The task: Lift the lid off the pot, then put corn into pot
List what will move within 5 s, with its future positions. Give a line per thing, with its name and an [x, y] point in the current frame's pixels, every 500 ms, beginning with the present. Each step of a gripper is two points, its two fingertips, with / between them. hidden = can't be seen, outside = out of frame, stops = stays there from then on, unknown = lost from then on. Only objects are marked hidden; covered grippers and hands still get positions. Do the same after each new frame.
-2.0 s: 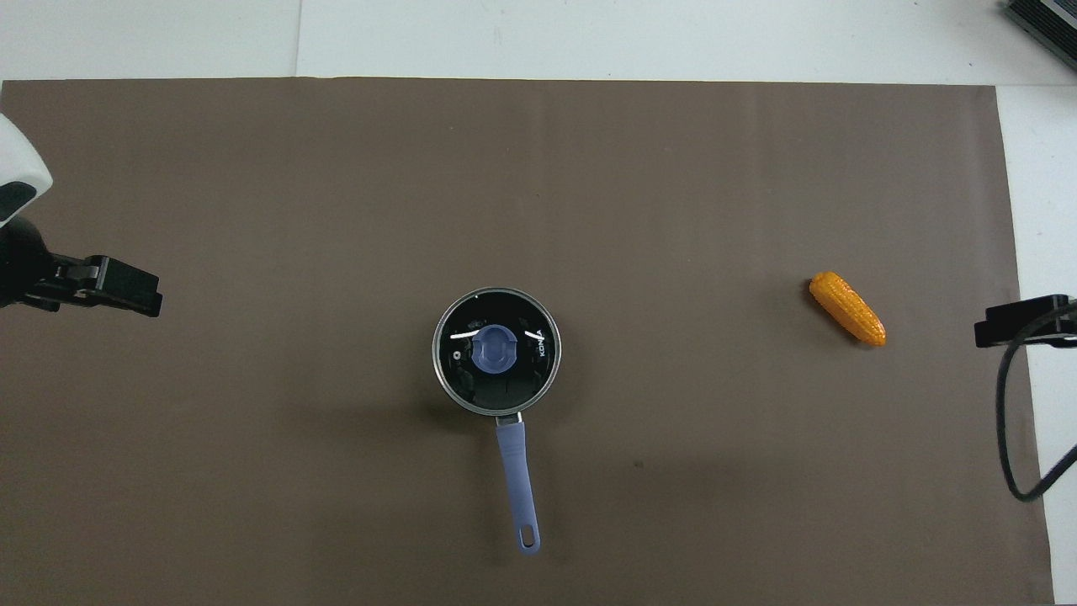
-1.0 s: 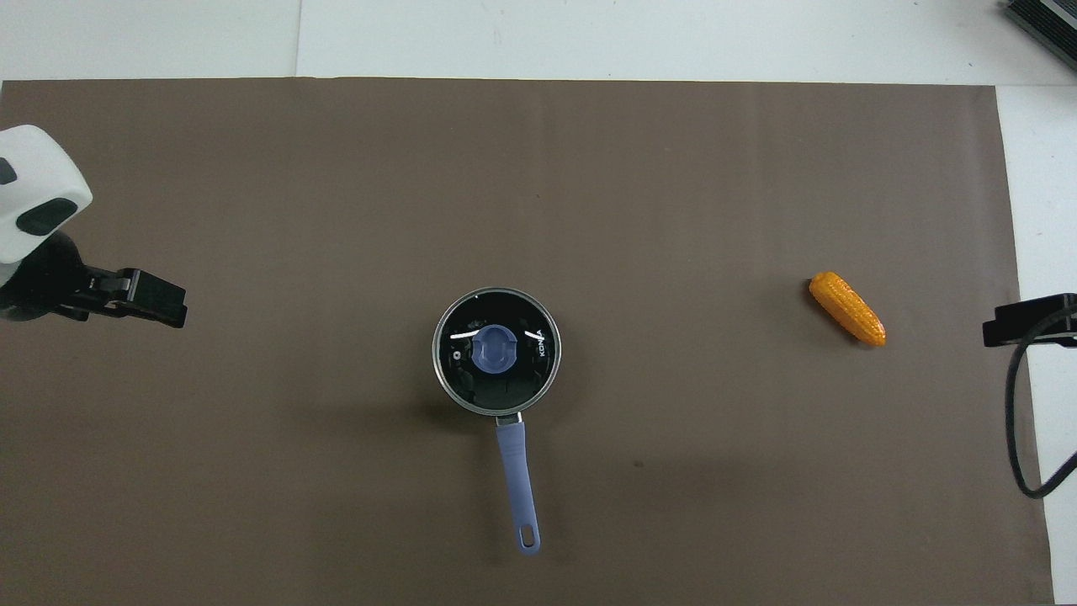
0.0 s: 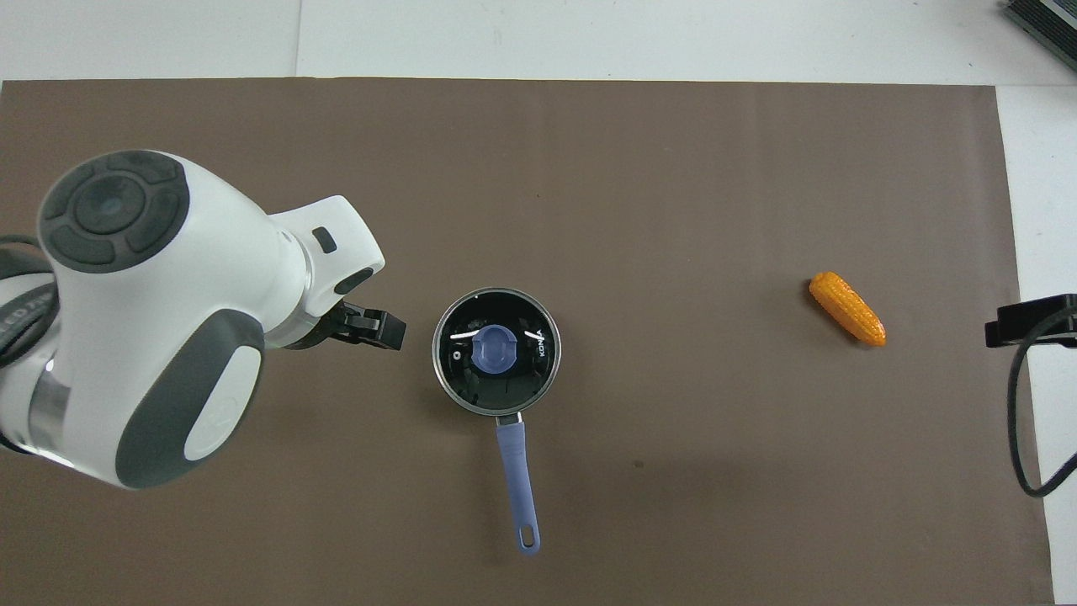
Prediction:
glass lid with blue knob: [496, 350] [496, 350] [496, 350] [496, 350] [496, 350] [496, 349] [493, 343] [482, 326] [450, 302] [395, 285] [230, 275]
robot's left gripper: [379, 334]/[300, 318] [448, 343]/[372, 331] [523, 352]/[453, 348] [533, 356]/[468, 356] [525, 354]/[470, 354] [519, 351]/[471, 351] [508, 341]/[474, 342] [497, 320]/[464, 322] [424, 279]/[389, 285] [311, 258]/[275, 265] [221, 260]/[183, 266]

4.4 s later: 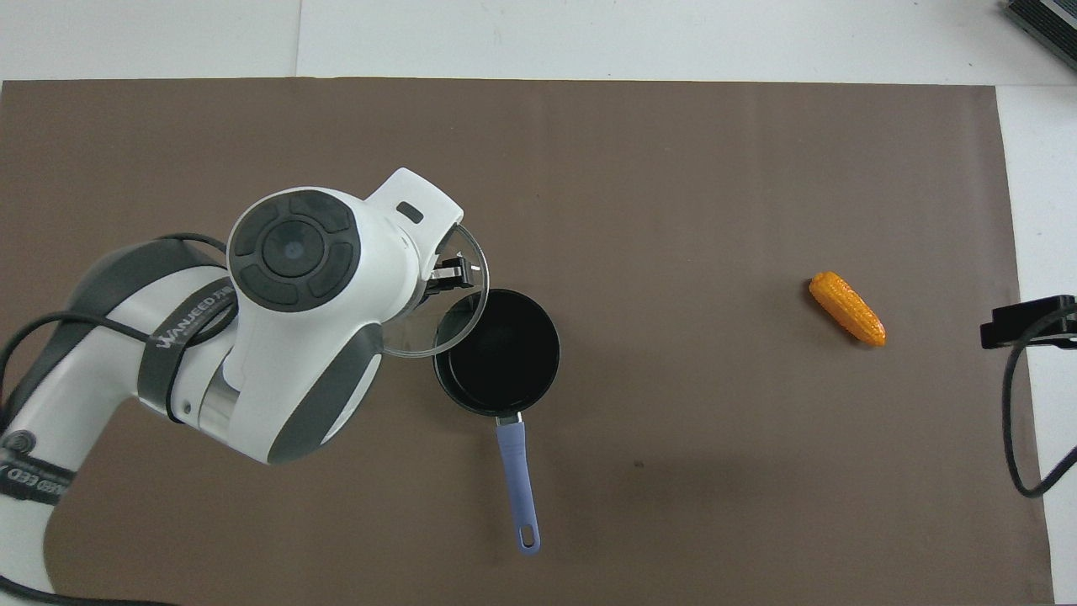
glass lid with blue knob: [419, 286] [253, 277] [130, 286] [82, 319] [71, 350] [83, 376] [99, 382] stops
robot's left gripper: [327, 260]/[291, 267] [236, 259]/[200, 266] [130, 288]/[94, 294] [78, 329]/[44, 333] [60, 365]/[30, 369] [93, 376]/[65, 379] [106, 378]/[67, 380] [80, 356]/[17, 352] [93, 307]/[24, 306] [150, 280]/[76, 281] [161, 279]/[80, 279]
robot's right gripper: outside/[991, 336] outside/[991, 336] outside/[991, 336] outside/[991, 336] outside/[991, 336] outside/[991, 336] outside/[991, 336] outside/[991, 336] outside/[991, 336] [1062, 328]/[961, 330] [984, 283]/[901, 297]

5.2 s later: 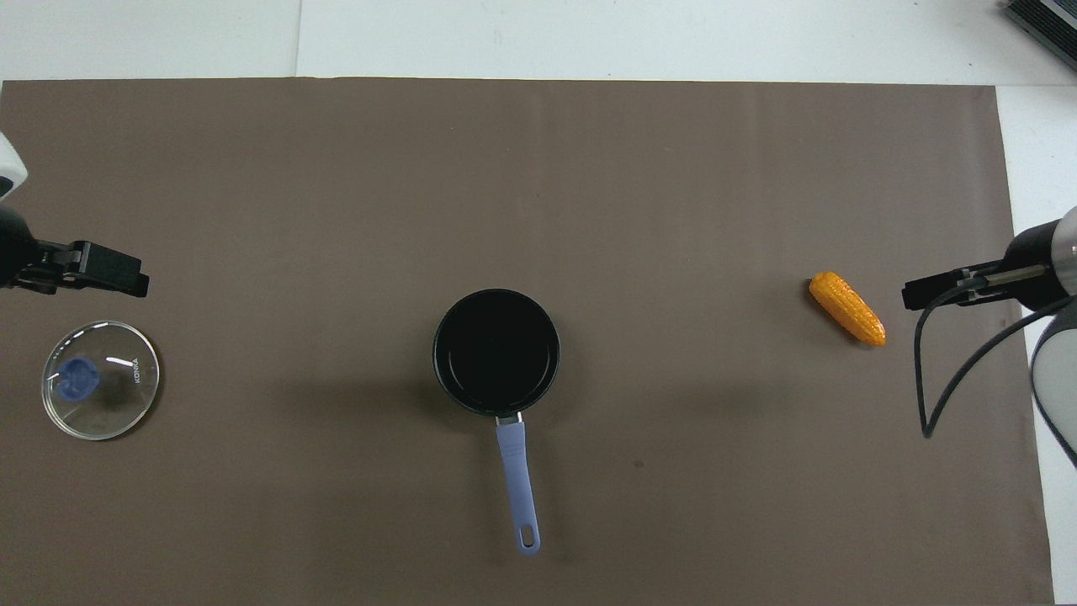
yellow corn cob: [848, 310] [848, 310] [848, 310] [848, 309] [851, 306] [828, 297] [788, 282] [671, 301] [548, 330] [509, 343] hidden
robot's left gripper: [136, 284]/[49, 282] [96, 299]/outside [75, 298]/outside stops
robot's right gripper: [993, 284]/[910, 297] [967, 259]/[897, 281] [878, 258]/[832, 293] [868, 287]/[834, 328] [855, 296]/[834, 321] [871, 270]/[852, 281] [841, 264]/[815, 271] [665, 311]/[638, 314] [566, 327]/[541, 329] [517, 334]/[493, 336] [519, 342]/[496, 345]

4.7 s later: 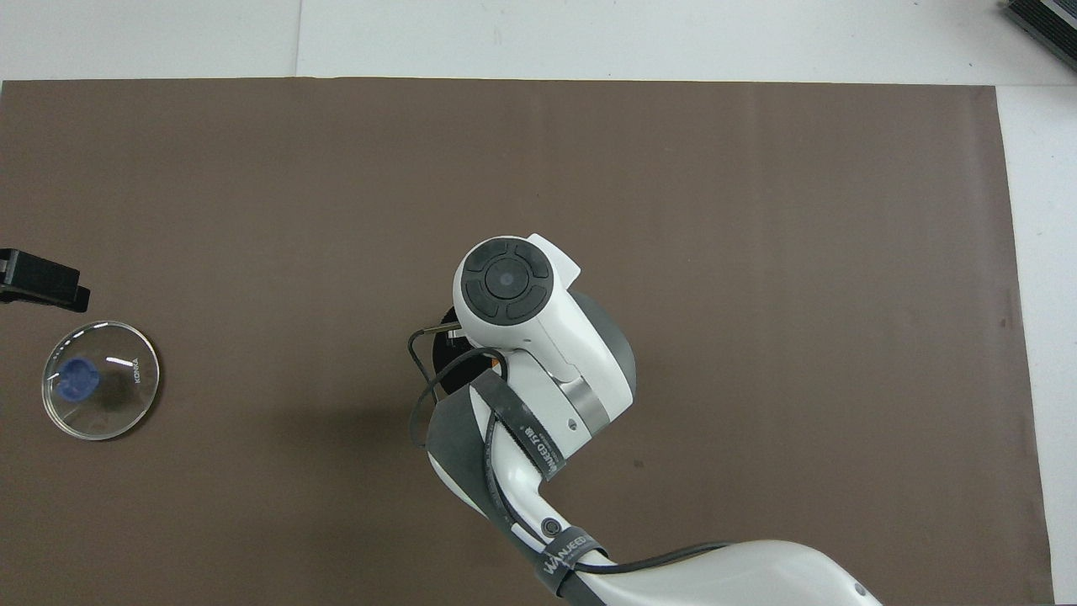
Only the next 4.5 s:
robot's left gripper: [74, 299]/outside [74, 299]/outside [74, 299]/outside [74, 299]/outside [74, 299]/outside [74, 299]/outside [74, 299]/outside [87, 299]/outside [96, 299]/outside [101, 302]/[1, 298]
robot's right gripper: [518, 336]/[494, 339] [521, 344]/[498, 347] [538, 342]/[482, 347] [639, 279]/[568, 279] [823, 247]/[743, 241] [998, 275]/[905, 267] outside/[1010, 320] stops

